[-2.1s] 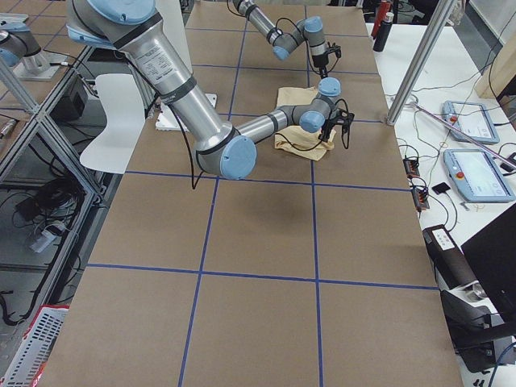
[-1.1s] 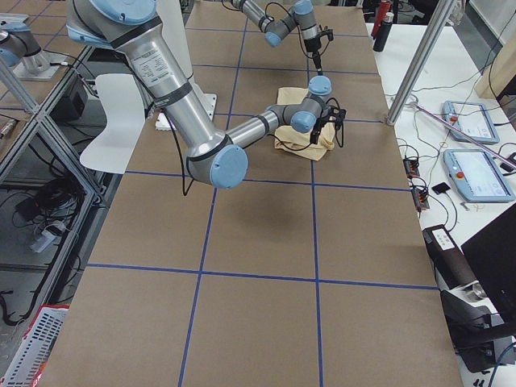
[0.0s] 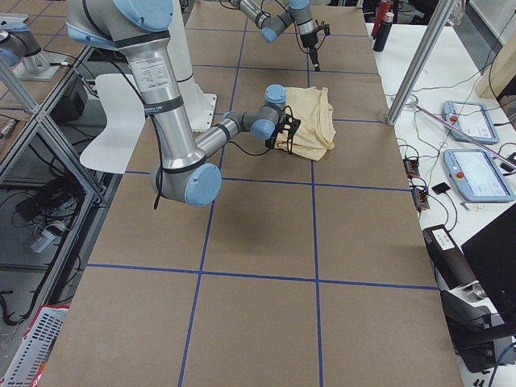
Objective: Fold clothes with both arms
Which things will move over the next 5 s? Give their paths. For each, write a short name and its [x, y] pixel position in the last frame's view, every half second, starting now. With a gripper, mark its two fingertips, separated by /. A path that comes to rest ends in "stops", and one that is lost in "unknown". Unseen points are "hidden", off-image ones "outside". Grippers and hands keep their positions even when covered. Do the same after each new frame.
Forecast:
pale yellow shirt: [306, 122] [306, 122] [306, 122] [306, 122] [306, 121] [298, 120] [285, 119] [266, 116] stops
robot's left gripper: [318, 67]/[318, 72] [317, 67]/[317, 72] [317, 67]/[317, 73] [317, 67]/[317, 73] [317, 68]/[317, 73] [316, 68]/[316, 73] [316, 67]/[316, 72] [314, 66]/[314, 71] [312, 68]/[312, 73] [298, 75]/[298, 80] [284, 81]/[284, 85]
robot's right gripper: [280, 134]/[272, 148] [282, 134]/[274, 148] [282, 136]/[274, 148] [280, 139]/[275, 147] [277, 142]/[277, 143] [268, 132]/[268, 132] [243, 116]/[243, 117] [227, 105]/[227, 106] [233, 101]/[226, 110] [265, 98]/[254, 111] [276, 97]/[266, 112]

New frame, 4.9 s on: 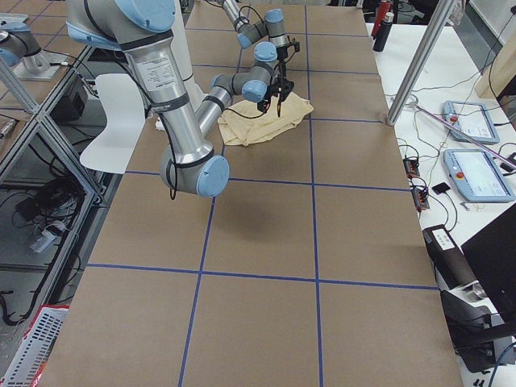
pale yellow shirt: [264, 118] [264, 118] [264, 118] [264, 118] [264, 118] [264, 118] [265, 117] [268, 114] [272, 112] [277, 112] [282, 112]
robot's left gripper: [286, 80]/[286, 84] [283, 83]/[283, 88] [282, 85]/[283, 90] [280, 87]/[280, 93] [280, 88]/[280, 93] [280, 90]/[280, 93] [281, 91]/[281, 92] [285, 89]/[285, 89] [297, 88]/[297, 88] [311, 92]/[311, 92] [320, 96]/[321, 96]

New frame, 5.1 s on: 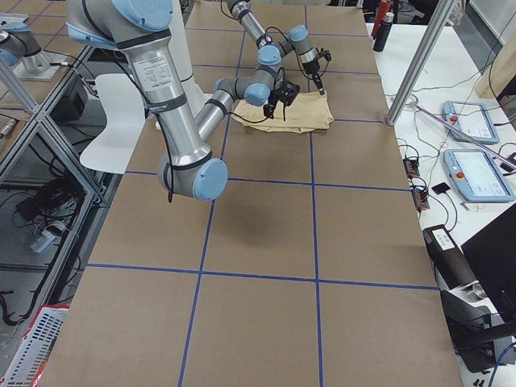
robot's left gripper: [322, 95]/[322, 95] [326, 82]/[328, 86] [317, 67]/[317, 72] [314, 65]/[313, 70] stops
robot's right gripper: [282, 103]/[272, 118] [279, 103]/[272, 119] [268, 106]/[267, 121] [266, 114]/[268, 126] [267, 119]/[269, 128] [267, 121]/[269, 129] [267, 122]/[268, 128] [269, 122]/[269, 125] stops

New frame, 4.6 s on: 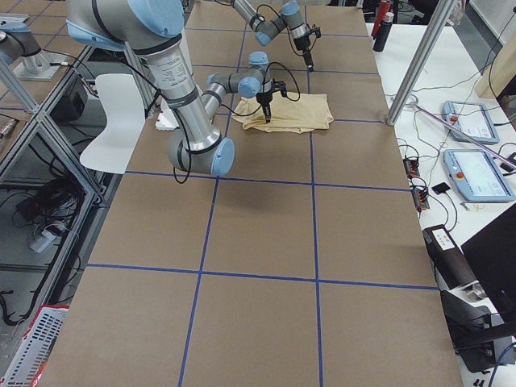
robot's left gripper: [312, 67]/[312, 72] [312, 67]/[312, 72] [312, 68]/[312, 72] [313, 68]/[312, 72] [313, 68]/[313, 72] [313, 68]/[313, 73] [313, 68]/[313, 73] [304, 69]/[305, 71] [279, 77]/[281, 76] [259, 87]/[262, 86] [254, 89]/[258, 91]
robot's right gripper: [268, 121]/[269, 122] [267, 121]/[267, 123] [267, 123]/[267, 123] [267, 123]/[267, 123] [264, 130]/[264, 130] [264, 129]/[265, 134] [271, 117]/[273, 129] [270, 106]/[269, 121] [265, 96]/[261, 111] [261, 92]/[256, 108] [260, 92]/[255, 107]

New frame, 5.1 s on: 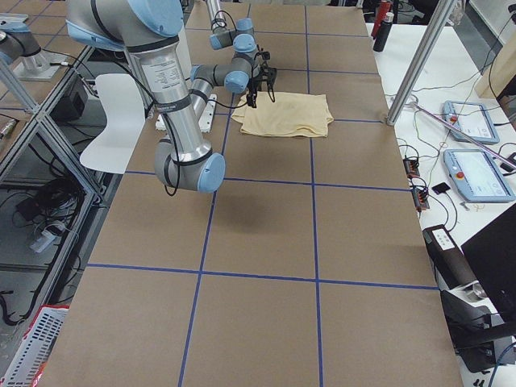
robot's right gripper: [260, 92]/[255, 107] [260, 92]/[255, 107] [260, 91]/[255, 107] [260, 92]/[255, 107] [253, 97]/[247, 111] [252, 109]/[243, 121] [253, 112]/[244, 124] [252, 114]/[243, 126] [250, 117]/[240, 128] stops

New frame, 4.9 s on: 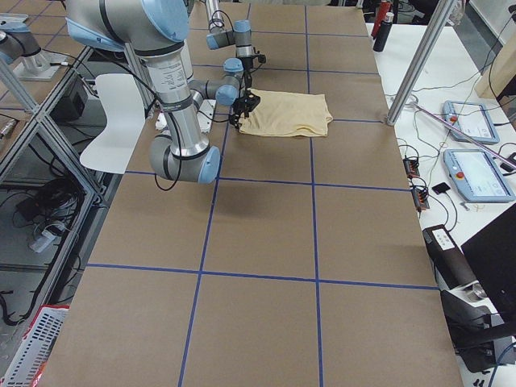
pale yellow shirt: [283, 114] [283, 114] [283, 114] [283, 114] [283, 114] [282, 114] [277, 113] [272, 113] [274, 111] [278, 110] [282, 109]
robot's left gripper: [249, 95]/[249, 96] [249, 95]/[249, 96] [249, 96]/[249, 96] [248, 96]/[248, 96] [248, 96]/[248, 96] [248, 96]/[248, 96] [240, 94]/[241, 94] [228, 93]/[228, 93] [236, 84]/[236, 84] [259, 73]/[259, 73] [281, 77]/[281, 77]
robot's right gripper: [247, 117]/[238, 128] [247, 118]/[238, 127] [247, 118]/[239, 126] [246, 120]/[241, 126] [244, 123]/[243, 123] [243, 121]/[243, 121] [238, 117]/[238, 117] [230, 116]/[230, 117] [246, 113]/[246, 114] [270, 103]/[270, 104] [291, 101]/[290, 101]

